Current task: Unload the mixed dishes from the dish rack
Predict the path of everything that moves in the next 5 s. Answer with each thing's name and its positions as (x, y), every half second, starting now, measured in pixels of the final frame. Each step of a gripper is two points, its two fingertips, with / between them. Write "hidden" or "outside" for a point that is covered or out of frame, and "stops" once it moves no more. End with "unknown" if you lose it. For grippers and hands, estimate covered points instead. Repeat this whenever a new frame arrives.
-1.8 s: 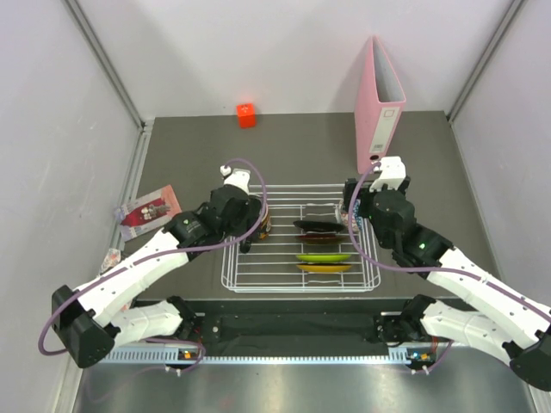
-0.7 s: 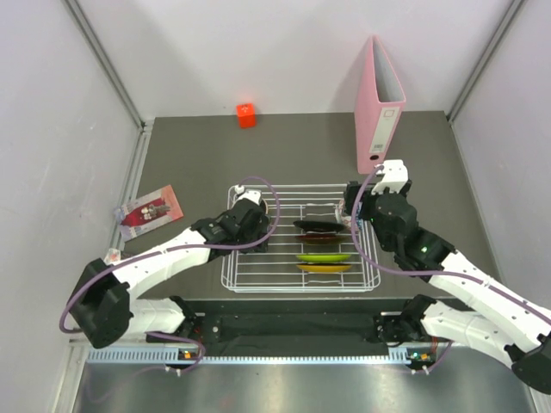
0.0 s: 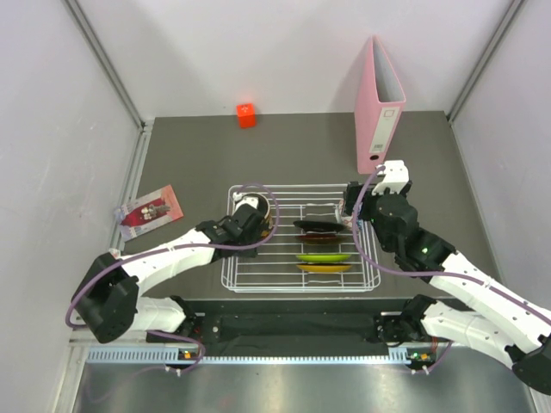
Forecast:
black skull-pattern mug with red interior: (257, 215) (259, 210) (271, 197) (293, 175) (304, 170) (309, 173) (308, 177) (333, 164) (414, 136) (440, 166) (433, 167)
robot's left gripper: (247, 250)/(253, 250) (246, 251)/(250, 251) (265, 230)/(269, 230) (293, 216)/(296, 217) (304, 212)/(305, 214) (309, 218)/(310, 219) (310, 217)/(310, 218) (290, 201)/(306, 204) (238, 186)/(259, 177) (232, 195)/(255, 186) (238, 203)/(263, 196)
robot's right gripper: (346, 191)/(379, 189) (345, 191)/(379, 189) (348, 181)/(382, 184) (333, 177)/(357, 173) (320, 190)/(332, 176) (307, 184)/(312, 175) (309, 181)/(309, 180) (312, 181)/(313, 181) (432, 127)/(434, 127) (432, 149)/(433, 150) (429, 155)/(430, 156)

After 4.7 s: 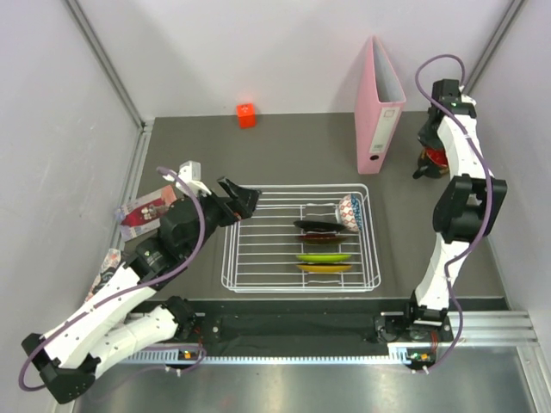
black skull-pattern mug with red interior: (435, 162) (432, 173) stops
black plate: (319, 226) (319, 226) (319, 226) (319, 226) (319, 226) (319, 226) (320, 225) (320, 224) (321, 221) (315, 203) (313, 196)
robot's left gripper: (235, 198)/(259, 190) (239, 208)/(264, 201) (242, 211)/(267, 203) (244, 212)/(268, 205) (259, 210)/(286, 212) (290, 204)/(303, 224) (303, 213)/(309, 231) (310, 225)/(311, 230) (312, 223)/(312, 227) (311, 213)/(311, 213) (309, 202)/(310, 203)
robot's right gripper: (428, 147)/(428, 148) (424, 162)/(425, 162) (413, 163)/(426, 171) (418, 125)/(442, 144) (364, 162)/(393, 167) (356, 180)/(384, 180) (352, 184)/(379, 183) (349, 187)/(376, 187) (348, 188)/(375, 188) (347, 189)/(374, 189) (364, 157)/(390, 162)

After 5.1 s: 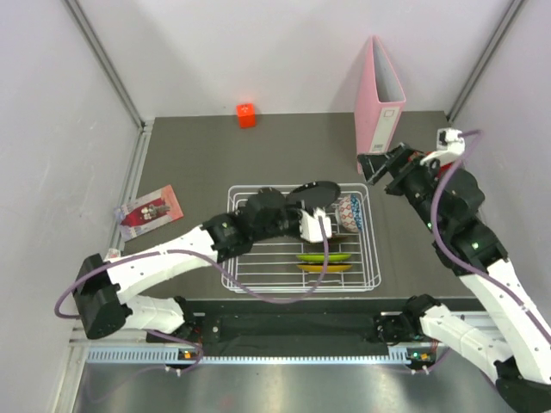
black plate: (313, 195) (305, 195) (307, 198) (308, 201) (309, 187) (316, 156) (313, 159) (299, 169) (290, 171) (290, 167) (280, 165)
robot's left gripper: (308, 209)/(308, 210) (296, 212)/(296, 213) (306, 215)/(306, 216) (307, 216)/(307, 217) (296, 188)/(310, 213) (226, 147)/(259, 149) (218, 152)/(231, 133) (259, 167)/(261, 154) (261, 168)/(267, 160) (258, 172)/(266, 164) (264, 169)/(265, 169)
robot's right gripper: (359, 155)/(385, 161) (334, 185)/(362, 188) (318, 193)/(339, 194) (323, 193)/(324, 193) (325, 188)/(325, 188) (338, 151)/(338, 152) (332, 157)/(332, 157) (318, 165)/(318, 165) (308, 167)/(308, 167) (309, 163)/(309, 163) (295, 161)/(295, 161)

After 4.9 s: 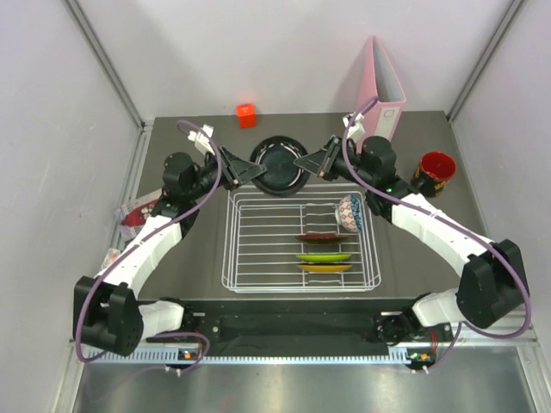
black plate: (280, 165) (277, 167) (234, 134) (194, 136) (196, 147) stops
robot's left gripper: (264, 170)/(266, 168) (261, 172)/(261, 172) (194, 130)/(194, 130) (192, 145)/(192, 145) (186, 153)/(187, 152) (183, 168)/(190, 153) (181, 177)/(191, 152) (262, 175)/(287, 180) (290, 222)/(299, 248) (298, 222)/(304, 246) (309, 232)/(311, 243)
robot's right gripper: (296, 162)/(296, 162) (286, 165)/(304, 168) (327, 159)/(348, 161) (336, 176)/(361, 174) (331, 181)/(357, 180) (331, 181)/(356, 180) (331, 179)/(358, 180) (341, 178)/(368, 180) (348, 175)/(376, 177) (344, 180)/(371, 182) (342, 183)/(369, 185)

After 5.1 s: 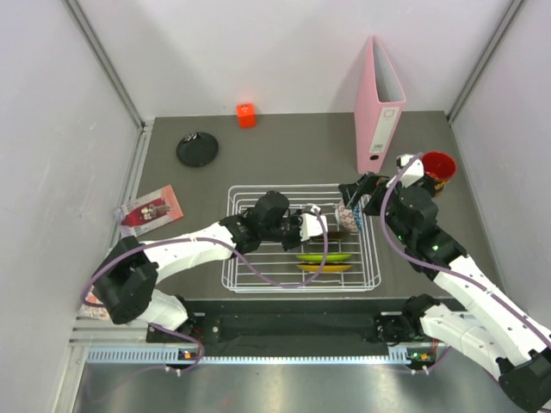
red floral plate: (323, 237) (324, 234) (325, 232) (317, 213) (303, 205) (294, 206) (293, 195) (296, 198) (302, 190) (317, 175) (319, 172)
robot's left gripper: (312, 233)/(313, 240) (314, 238)/(314, 242) (315, 234)/(315, 238) (313, 223)/(313, 226) (300, 217)/(300, 217) (295, 232)/(295, 232) (298, 221)/(298, 221) (302, 226)/(302, 226) (299, 208)/(305, 226) (248, 157)/(280, 172) (216, 144)/(239, 131)
robot's right gripper: (341, 185)/(368, 187) (341, 185)/(368, 187) (341, 185)/(368, 187) (355, 165)/(382, 168) (349, 176)/(374, 182) (321, 189)/(345, 195) (311, 197)/(334, 201) (309, 193)/(317, 195) (315, 187)/(316, 187) (341, 156)/(341, 156) (340, 171)/(340, 171)

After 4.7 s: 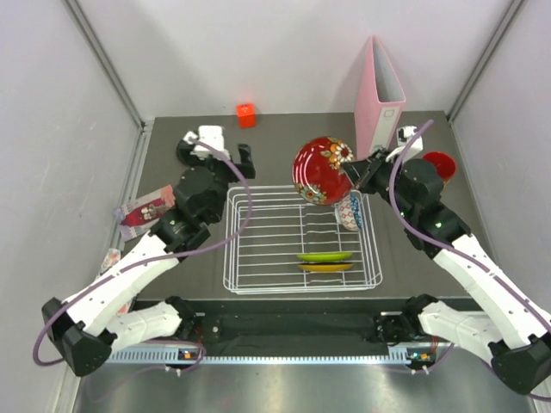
red floral plate: (324, 170) (316, 174) (309, 177) (304, 178) (299, 173) (284, 162) (252, 146) (242, 138) (247, 139) (253, 143) (249, 150)
robot's left gripper: (213, 146)/(249, 147) (240, 155)/(252, 138) (274, 165)/(276, 155) (274, 173)/(280, 161) (277, 176)/(282, 167) (286, 174)/(286, 174) (261, 160)/(262, 159) (233, 134)/(233, 132) (239, 146)/(240, 144) (242, 150)/(244, 147) (230, 165)/(241, 153)
robot's right gripper: (344, 164)/(345, 164) (339, 171)/(339, 171) (324, 173)/(324, 173) (321, 171)/(321, 171) (318, 165)/(318, 165) (311, 160)/(312, 161) (314, 160)/(334, 166) (324, 166)/(345, 170) (323, 171)/(345, 174) stops

